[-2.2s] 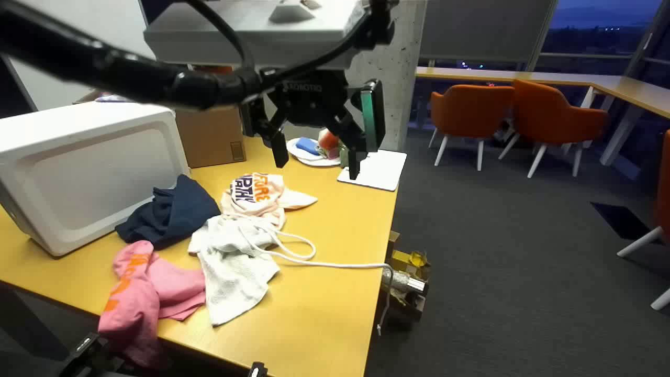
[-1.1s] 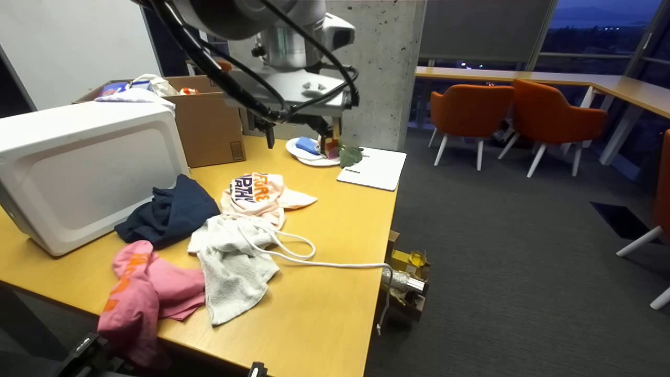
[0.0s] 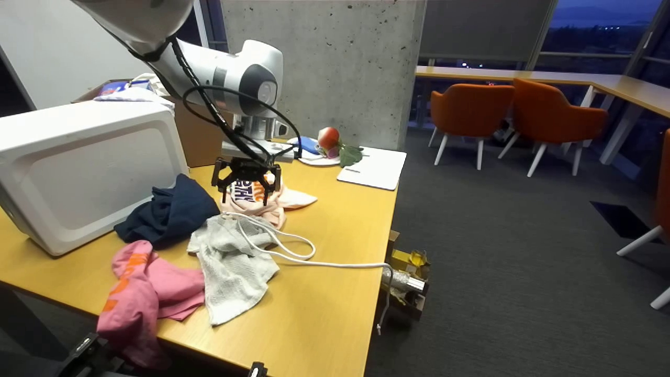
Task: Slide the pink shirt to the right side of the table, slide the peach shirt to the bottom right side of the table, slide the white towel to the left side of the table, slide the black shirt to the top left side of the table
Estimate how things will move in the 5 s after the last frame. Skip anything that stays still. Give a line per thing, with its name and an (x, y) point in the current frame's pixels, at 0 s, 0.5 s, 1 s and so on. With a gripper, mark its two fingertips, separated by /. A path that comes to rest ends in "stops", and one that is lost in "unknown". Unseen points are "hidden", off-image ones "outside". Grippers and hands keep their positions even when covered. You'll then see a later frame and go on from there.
peach printed shirt: (262, 200) (262, 200) (262, 200) (262, 200) (262, 200) (262, 200) (263, 200) (278, 204) (318, 212) (348, 218) (354, 217)
gripper: (264, 205)/(227, 203) (239, 203)/(200, 202) (236, 211)/(197, 212) (233, 189)/(193, 191) (248, 199)/(212, 205) (267, 196)/(235, 205) (264, 206)/(234, 214) (284, 214)/(254, 221) (321, 222)/(291, 229) (358, 229)/(327, 235) (369, 187)/(337, 195)

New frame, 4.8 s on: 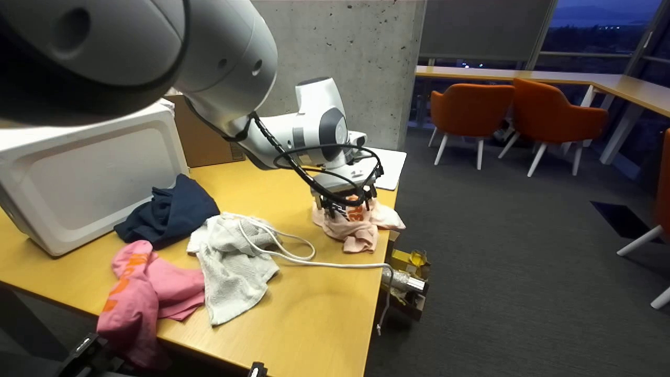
white towel: (233, 265) (233, 265) (233, 265) (233, 265) (233, 265) (233, 265) (233, 267) (240, 276) (261, 295) (291, 312) (310, 318)
white rope: (300, 254) (300, 254) (300, 254) (300, 254) (300, 254) (301, 255) (301, 255) (307, 262) (324, 279) (345, 300) (359, 313)
gripper: (367, 210)/(335, 217) (335, 158)/(300, 164) (244, 156)/(198, 154) (194, 215)/(138, 212) (228, 240)/(180, 246) (242, 229)/(202, 239) (242, 238)/(204, 247) (250, 252)/(212, 261) (266, 272)/(226, 283) (300, 287)/(259, 301) (324, 302)/(281, 317)

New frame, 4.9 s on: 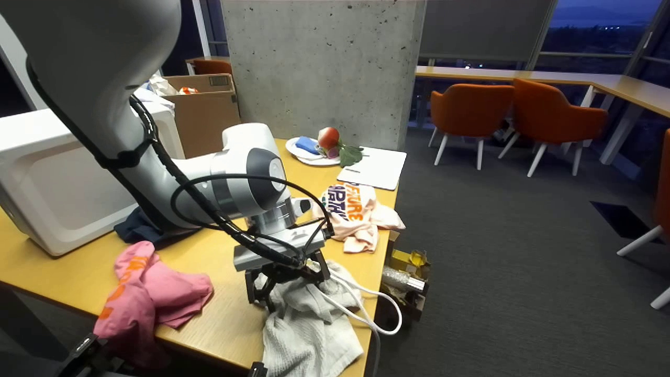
pink shirt: (147, 302) (147, 302) (147, 302) (147, 302) (147, 302) (147, 302) (147, 302) (142, 298) (131, 289) (125, 283) (125, 281)
gripper: (318, 299)/(276, 313) (329, 298)/(286, 313) (347, 255)/(303, 272) (287, 211)/(243, 224) (215, 222)/(166, 234) (173, 253)/(118, 265) (174, 286)/(120, 298) (171, 278)/(122, 289) (157, 257)/(110, 267) (148, 250)/(102, 258) (156, 224)/(111, 230)

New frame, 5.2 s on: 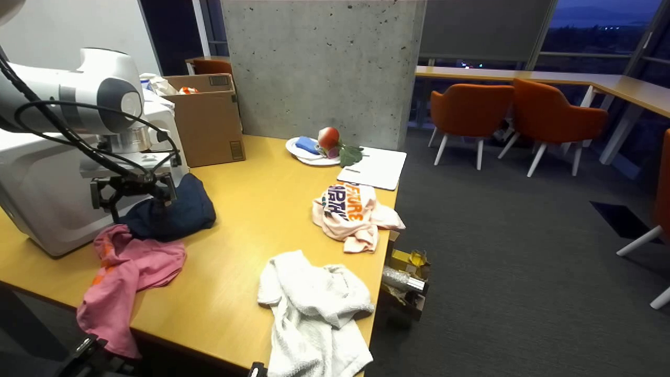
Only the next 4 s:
black shirt: (170, 212) (170, 212) (171, 214) (186, 211) (204, 207) (219, 201) (221, 199) stops
gripper: (164, 214)/(120, 221) (186, 219)/(146, 226) (198, 221)/(162, 231) (223, 221)/(190, 232) (256, 214)/(227, 226) (279, 198)/(252, 210) (280, 195)/(254, 206) (272, 184)/(246, 195) (259, 179)/(232, 188)

